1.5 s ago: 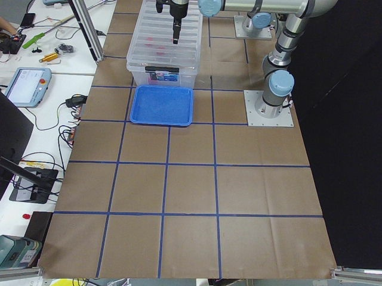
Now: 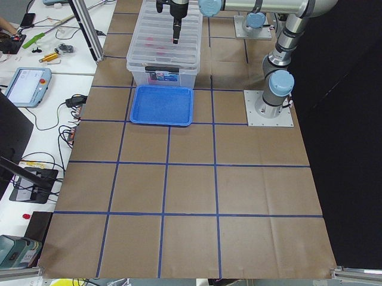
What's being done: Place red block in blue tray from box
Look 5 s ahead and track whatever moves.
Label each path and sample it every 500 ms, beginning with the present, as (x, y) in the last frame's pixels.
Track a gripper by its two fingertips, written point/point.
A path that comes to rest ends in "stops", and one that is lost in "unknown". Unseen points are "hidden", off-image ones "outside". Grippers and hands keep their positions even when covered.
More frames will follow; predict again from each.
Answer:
clear plastic box lid: (166, 31) (166, 28) (167, 26) (168, 19) (169, 12) stops
robot gripper: (175, 44)/(176, 37) (175, 44)/(176, 37) (175, 44)/(176, 37) (175, 44)/(176, 37) (175, 44)/(176, 38) (171, 46)/(178, 40) (167, 48)/(179, 43) (163, 51)/(180, 46) (159, 58)/(176, 54) (156, 66)/(172, 62) (156, 68)/(170, 64)

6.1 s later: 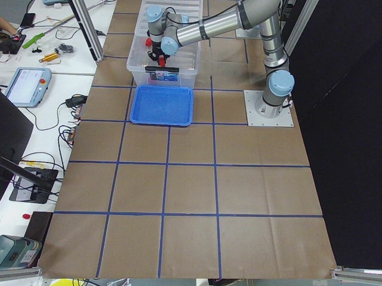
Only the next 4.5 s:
clear plastic box lid: (169, 11) (169, 11) (169, 11) (169, 11) (168, 15) (167, 22) (166, 29) stops
red block: (162, 61) (160, 59) (159, 72) (158, 92) (157, 101) (157, 105) (158, 108) stops
robot gripper: (159, 63)/(165, 61) (157, 60)/(164, 58) (155, 72)/(163, 70) (154, 92)/(161, 91) (153, 98)/(162, 95) (152, 93)/(166, 90) (150, 89)/(169, 85) (156, 76)/(171, 68) (162, 61)/(172, 51) (167, 53)/(172, 42)

